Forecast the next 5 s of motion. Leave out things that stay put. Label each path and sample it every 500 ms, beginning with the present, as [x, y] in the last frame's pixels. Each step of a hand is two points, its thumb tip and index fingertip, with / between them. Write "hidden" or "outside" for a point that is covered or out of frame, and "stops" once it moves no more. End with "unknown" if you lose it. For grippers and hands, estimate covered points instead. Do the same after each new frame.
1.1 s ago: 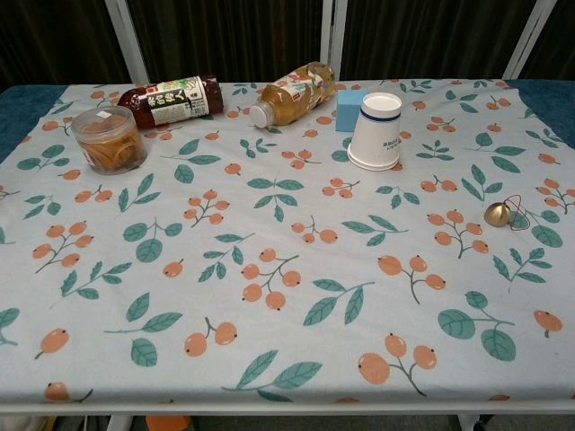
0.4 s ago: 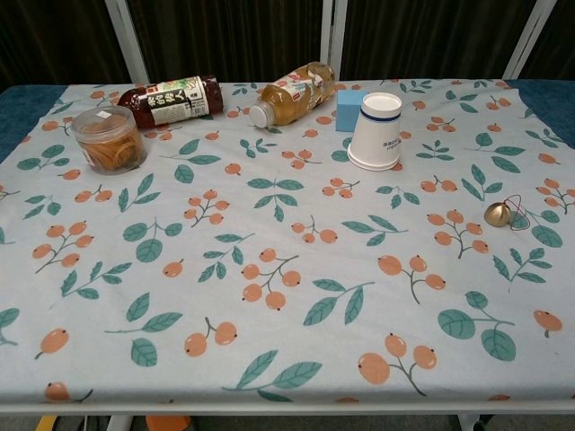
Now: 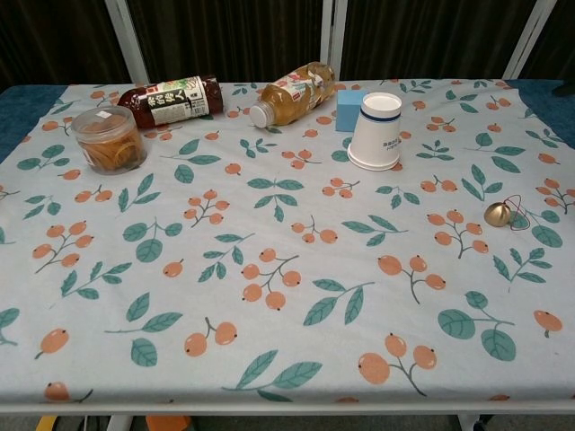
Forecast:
small brass bell with red string: [498, 214] [498, 214] [498, 214] [498, 214] [498, 214] [497, 214] [496, 214] [496, 213] [492, 209] [505, 167] [547, 126]
right robot hand: [573, 184]/[553, 92] [544, 206]/[477, 128] [525, 215]/[473, 164] [515, 215]/[482, 186] [510, 212]/[490, 194] [507, 209]/[496, 197] [507, 208]/[500, 199] [505, 205]/[502, 199] [503, 200]/[504, 196] [518, 156]/[521, 151] [562, 115]/[564, 111]

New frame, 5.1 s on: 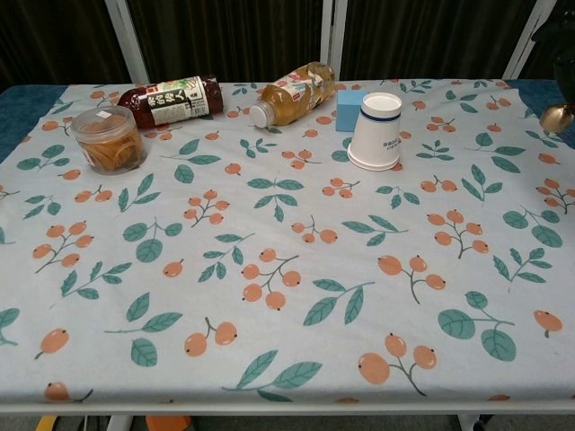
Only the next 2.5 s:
small brass bell with red string: [556, 118] [551, 145] [515, 181] [493, 201] [490, 210] [490, 211]
right robot hand: [571, 108]/[573, 103] [565, 134]/[569, 128] [528, 171]/[531, 166] [505, 192]/[506, 188] [505, 202]/[497, 185] [520, 204]/[464, 126]

